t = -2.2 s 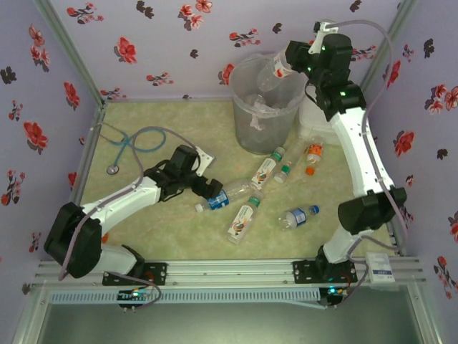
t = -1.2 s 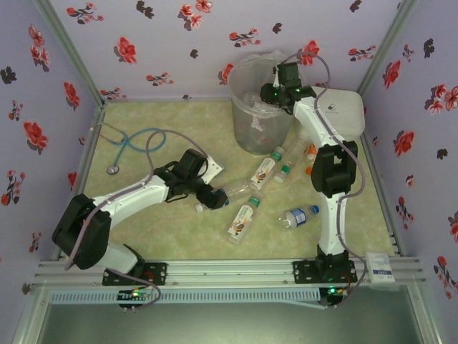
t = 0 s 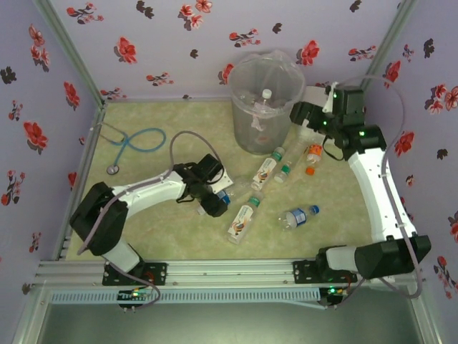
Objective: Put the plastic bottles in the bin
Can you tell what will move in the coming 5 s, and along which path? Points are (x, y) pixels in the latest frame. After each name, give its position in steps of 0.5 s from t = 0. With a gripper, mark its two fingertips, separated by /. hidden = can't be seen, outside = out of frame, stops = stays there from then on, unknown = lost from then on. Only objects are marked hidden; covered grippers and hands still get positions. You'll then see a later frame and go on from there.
blue-label bottle with white cap: (226, 196) (225, 183) (221, 153) (232, 127) (252, 96) (272, 65) (269, 83) (264, 102) (262, 105) (268, 105) (268, 105)
robot's left gripper: (211, 195)/(222, 209) (208, 194)/(216, 204) (206, 156)/(215, 164) (207, 151)/(217, 159) (202, 142)/(217, 154) (188, 142)/(212, 157) (192, 150)/(215, 162) (193, 151)/(216, 162) (198, 161)/(220, 173) (220, 180)/(239, 198) (236, 216)/(251, 236)
robot's right gripper: (301, 104)/(327, 114) (295, 102)/(315, 114) (239, 112)/(256, 115) (223, 111)/(243, 117) (230, 103)/(237, 106) (289, 34)/(300, 38) (295, 52)/(306, 55) (259, 86)/(269, 87) (256, 77)/(275, 80) (282, 63)/(308, 70) (305, 108)/(330, 119)

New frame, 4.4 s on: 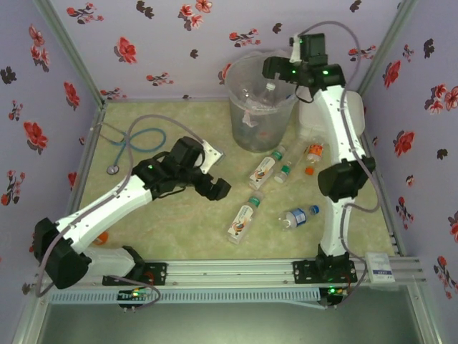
clear bottle with red and white label: (263, 112) (263, 112) (263, 112) (263, 112) (263, 112) (263, 112) (263, 112) hidden (263, 113) (261, 118) (257, 125)
white-label tea bottle with green neck: (244, 219) (246, 219) (247, 219) (247, 215) (241, 188) (235, 167) (239, 145) (258, 92) (269, 77) (258, 101) (248, 119)
grey bin with plastic liner: (263, 101) (263, 101) (263, 101) (263, 101) (263, 101) (263, 101) (263, 101) (263, 101) (262, 102) (259, 107) (255, 113)
robot's left gripper: (208, 171)/(228, 187) (235, 204)/(251, 224) (230, 224)/(244, 241) (226, 216)/(235, 227) (218, 178)/(228, 185) (225, 177)/(234, 183) (212, 166)/(232, 179) (208, 168)/(229, 179) (203, 170)/(225, 178) (201, 172)/(223, 180) (197, 179)/(219, 187)
robot's right gripper: (271, 61)/(296, 66) (301, 93)/(326, 104) (305, 125)/(330, 136) (301, 135)/(324, 145) (255, 138)/(274, 143) (243, 135)/(254, 137) (246, 115)/(253, 117) (274, 36)/(287, 34) (269, 49)/(279, 47) (257, 78)/(266, 78) (241, 94)/(250, 93)

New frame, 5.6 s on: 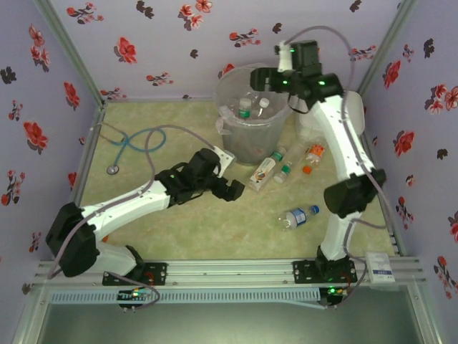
small bottle with blue cap: (297, 217) (297, 217) (297, 217) (297, 217) (296, 213) (301, 188) (304, 151) (278, 134) (252, 117) (244, 114) (245, 116)
robot's left gripper: (220, 172)/(242, 185) (228, 171)/(249, 184) (212, 173)/(234, 184) (204, 174)/(227, 184) (203, 176)/(226, 185) (196, 172)/(219, 178) (188, 169)/(212, 171) (177, 168)/(201, 167) (176, 169)/(201, 168) stops
robot's right gripper: (258, 70)/(282, 72) (327, 126)/(349, 139) (326, 174)/(346, 190) (314, 200)/(328, 220) (298, 197)/(308, 215) (303, 188)/(310, 198) (317, 97)/(327, 103) (261, 60)/(271, 61) (245, 104)/(255, 105) (232, 105)/(253, 107) (250, 80)/(275, 86)

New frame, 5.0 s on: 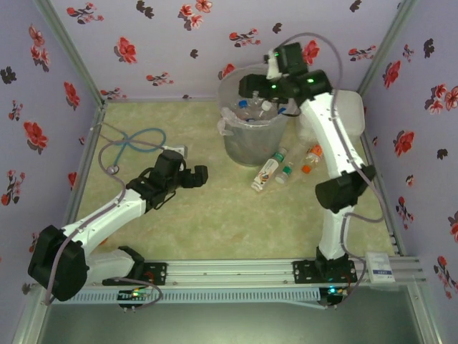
bottle with orange cap and label: (314, 154) (314, 154) (314, 154) (315, 155) (320, 156) (325, 146) (330, 117) (311, 70) (267, 80) (268, 94) (268, 93)
robot's left gripper: (179, 171)/(203, 169) (180, 173)/(204, 172) (183, 174)/(207, 173) (184, 174)/(207, 173) (185, 174)/(208, 173) (187, 173)/(211, 173) (189, 172)/(212, 172) (191, 170)/(214, 171) (192, 169)/(215, 170) (193, 168)/(216, 168) (195, 166)/(218, 167)
robot's right gripper: (247, 82)/(271, 87) (319, 107)/(338, 122) (318, 137)/(334, 149) (315, 149)/(330, 159) (319, 153)/(329, 159) (327, 149)/(336, 155) (336, 132)/(345, 138) (300, 57)/(311, 60) (265, 75)/(275, 73) (261, 88)/(280, 82) (264, 71)/(282, 68)

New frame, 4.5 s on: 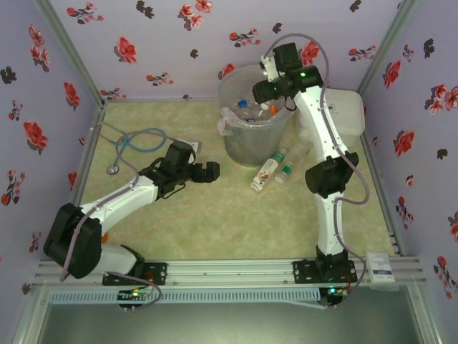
clear bottle with green neck band: (293, 161) (293, 161) (293, 161) (293, 161) (293, 161) (293, 161) (295, 160) (305, 150) (304, 116) (264, 86) (253, 97)
robot's right gripper: (261, 88)/(280, 82) (264, 73)/(282, 69) (256, 81)/(273, 79) (256, 79)/(272, 76) (324, 101)/(336, 108) (303, 135)/(321, 151) (294, 143)/(308, 155) (312, 136)/(321, 143) (320, 85)/(328, 92) (262, 53)/(271, 58) (249, 74)/(270, 80)

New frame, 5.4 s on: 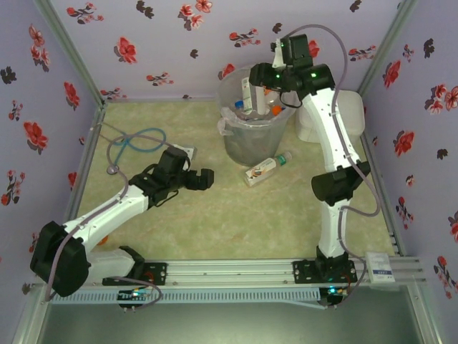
white-label tea bottle with green neck: (266, 169) (266, 169) (266, 169) (267, 169) (271, 170) (280, 170) (289, 169) (302, 147) (296, 111) (252, 81) (238, 88)
robot's left gripper: (187, 172)/(211, 174) (186, 173)/(210, 174) (189, 172)/(213, 175) (210, 172)/(232, 178) (207, 172)/(229, 178) (204, 172)/(227, 178) (204, 173)/(227, 178) (203, 171)/(226, 176) (200, 169)/(223, 173) (192, 171)/(215, 175) (189, 174)/(213, 178)
robot's right gripper: (255, 70)/(269, 74) (247, 78)/(257, 81) (313, 95)/(324, 103) (298, 156)/(304, 166) (282, 148)/(287, 158) (280, 154)/(285, 162) (290, 149)/(296, 155) (315, 128)/(324, 133) (301, 58)/(312, 61) (244, 32)/(254, 32) (227, 66)/(243, 65)

